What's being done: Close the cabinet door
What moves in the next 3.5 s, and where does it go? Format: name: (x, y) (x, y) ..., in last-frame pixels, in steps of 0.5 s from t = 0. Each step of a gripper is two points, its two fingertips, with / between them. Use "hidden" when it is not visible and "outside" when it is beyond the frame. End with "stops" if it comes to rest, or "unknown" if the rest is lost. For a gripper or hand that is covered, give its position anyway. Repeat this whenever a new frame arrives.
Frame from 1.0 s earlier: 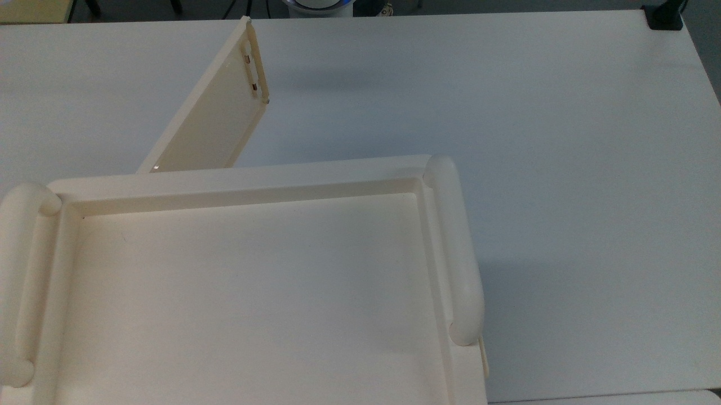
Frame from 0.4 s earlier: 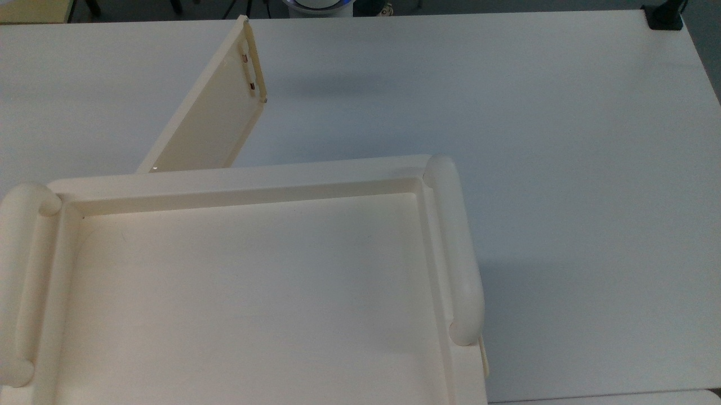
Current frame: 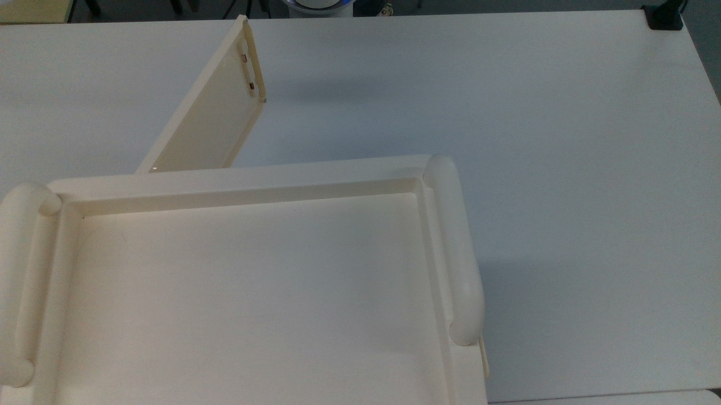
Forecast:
cream cabinet door: (204, 138) (204, 138) (211, 142) (234, 158) hidden hidden hidden hidden
gripper: (200, 7)/(264, 7) (213, 24)/(245, 15) (210, 76)/(213, 74) (261, 133)/(265, 131) (333, 195)/(339, 193) (339, 218)/(348, 216) (306, 160)/(317, 158) (276, 30)/(317, 27)

